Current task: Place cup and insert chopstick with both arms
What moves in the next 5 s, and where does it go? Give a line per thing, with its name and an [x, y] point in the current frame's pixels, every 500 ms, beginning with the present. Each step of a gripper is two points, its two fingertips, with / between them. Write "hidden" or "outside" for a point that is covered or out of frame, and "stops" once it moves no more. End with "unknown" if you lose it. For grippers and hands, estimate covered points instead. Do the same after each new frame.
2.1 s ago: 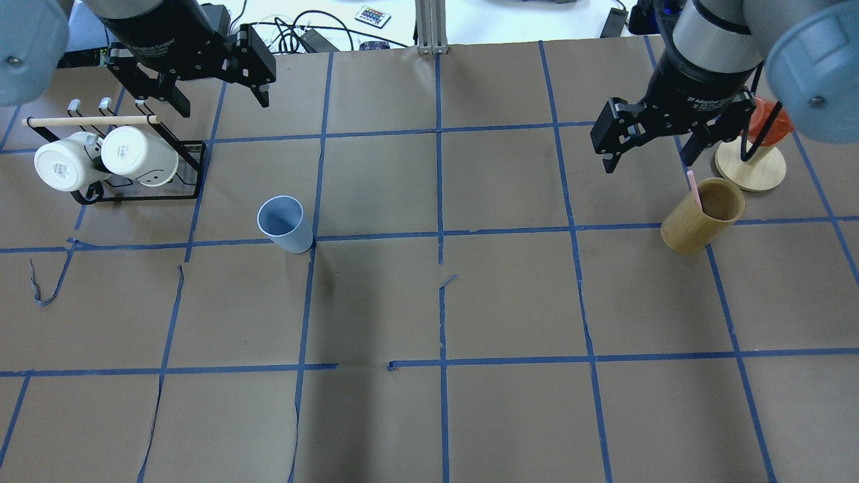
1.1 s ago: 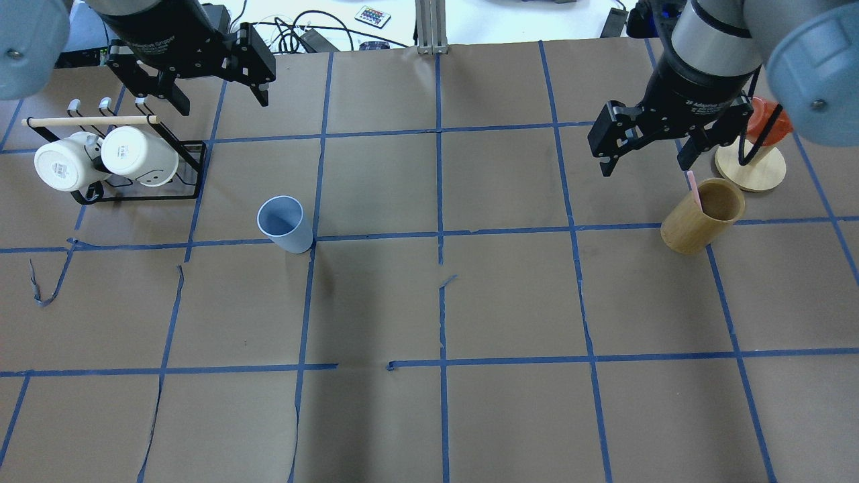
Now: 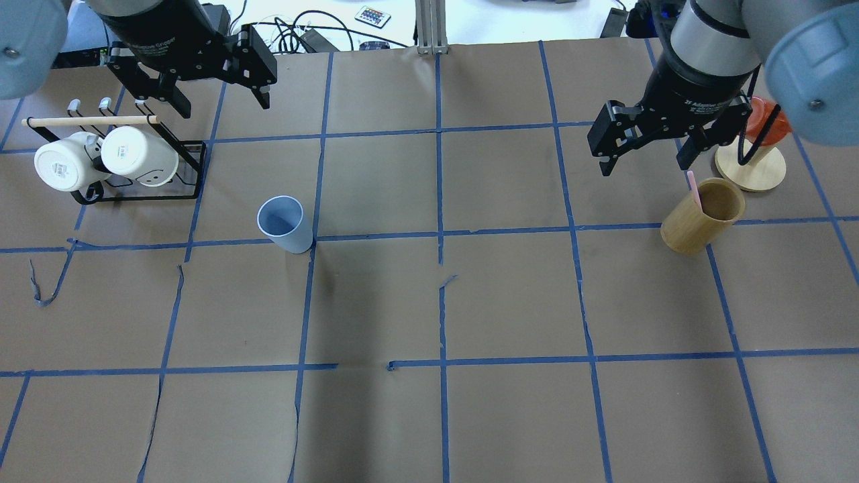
light blue cup: [286, 224] [286, 224] [286, 224] [286, 224] [286, 224] [286, 224] [286, 224] [294, 219] [342, 205] [411, 197] [437, 196]
pink chopstick: [699, 204] [699, 204] [699, 204] [699, 204] [699, 204] [699, 204] [699, 204] [699, 199] [699, 190] [705, 182] [716, 160]
bamboo holder cup: [702, 216] [702, 216] [702, 216] [702, 216] [702, 216] [702, 216] [702, 216] [702, 216] [698, 202] [694, 186] [694, 186]
robot's left gripper: [192, 112]/[264, 103] [192, 115]/[263, 106] [185, 120]/[254, 113] [191, 159]/[246, 151] [225, 206]/[273, 197] [232, 223]/[278, 215] [244, 229]/[281, 222] [273, 225]/[277, 224] [311, 203]/[314, 203] [393, 200]/[396, 199] [419, 198]/[422, 197]
robot's right gripper: [606, 170]/[678, 165] [606, 170]/[677, 165] [615, 166]/[687, 163] [678, 140]/[746, 159] [686, 133]/[739, 169] [678, 142]/[722, 181] [670, 146]/[708, 186] [669, 158]/[694, 186] [679, 175]/[682, 178] [687, 171]/[690, 175] [703, 152]/[706, 155]

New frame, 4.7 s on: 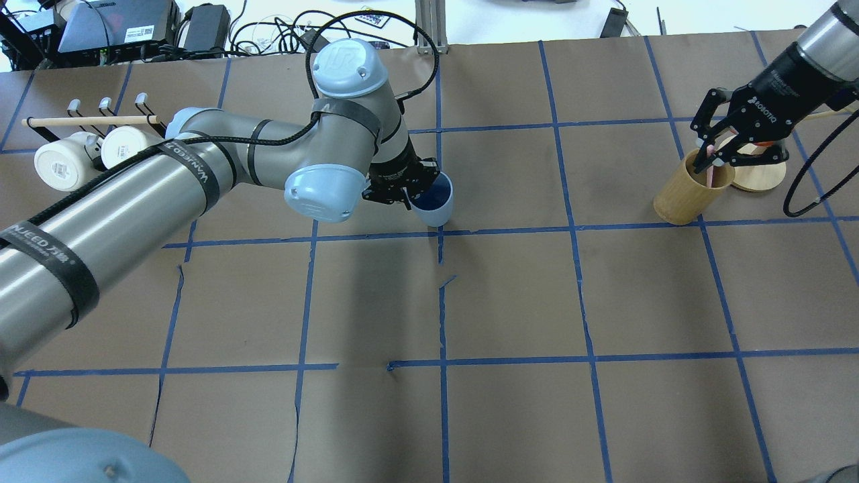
pink chopstick: [709, 178] [721, 148] [696, 116] [639, 100] [578, 85] [508, 81] [446, 106] [431, 133] [430, 161] [422, 180] [419, 186]
robot's left gripper: [409, 203]/[411, 202] [419, 196]/[421, 195] [418, 200]/[421, 199] [405, 192]/[434, 183] [322, 140]/[376, 134] [224, 134]/[287, 137] [212, 149]/[280, 150] [209, 151]/[277, 151] [207, 156]/[276, 154] stops
robot's right gripper: [694, 167]/[697, 170] [707, 137]/[710, 141] [681, 105]/[684, 109] [620, 88]/[623, 93] [573, 63]/[575, 68] [481, 52]/[482, 57] [416, 85]/[417, 89] [409, 109]/[410, 113] [412, 130]/[413, 136] [417, 92]/[430, 139] [461, 51]/[484, 108]

